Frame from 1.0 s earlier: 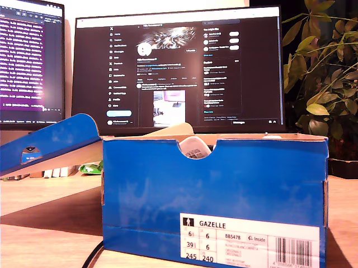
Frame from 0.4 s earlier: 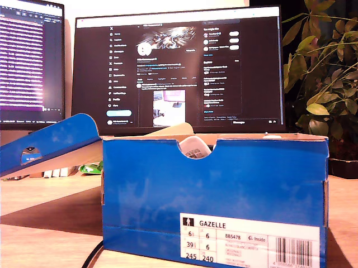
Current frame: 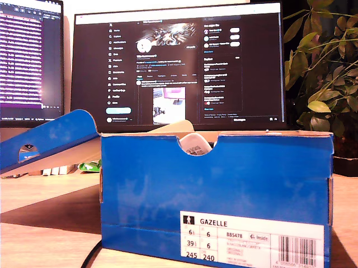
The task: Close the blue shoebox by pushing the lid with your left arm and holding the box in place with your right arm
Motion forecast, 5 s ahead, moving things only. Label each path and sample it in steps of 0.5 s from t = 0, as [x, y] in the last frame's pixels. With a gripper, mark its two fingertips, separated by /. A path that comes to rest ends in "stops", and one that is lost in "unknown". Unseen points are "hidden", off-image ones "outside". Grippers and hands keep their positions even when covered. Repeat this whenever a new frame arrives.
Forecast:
blue shoebox lid: [55, 150] [55, 150] [55, 150] [55, 150] [55, 150] [79, 126] [116, 88] [155, 52] [205, 92] [224, 138] [223, 151]
left gripper: outside outside outside outside [30, 179]/[28, 173] [60, 139]/[58, 133] [107, 76]/[106, 71] [152, 16]/[151, 11] outside [140, 23]/[142, 20] [125, 22]/[128, 20]
right gripper: outside outside outside outside [308, 152]/[311, 155] [307, 152]/[310, 155] [305, 153]/[308, 156] [304, 152]/[307, 155] [306, 116]/[309, 120] [293, 104]/[296, 108] [289, 124]/[292, 127]

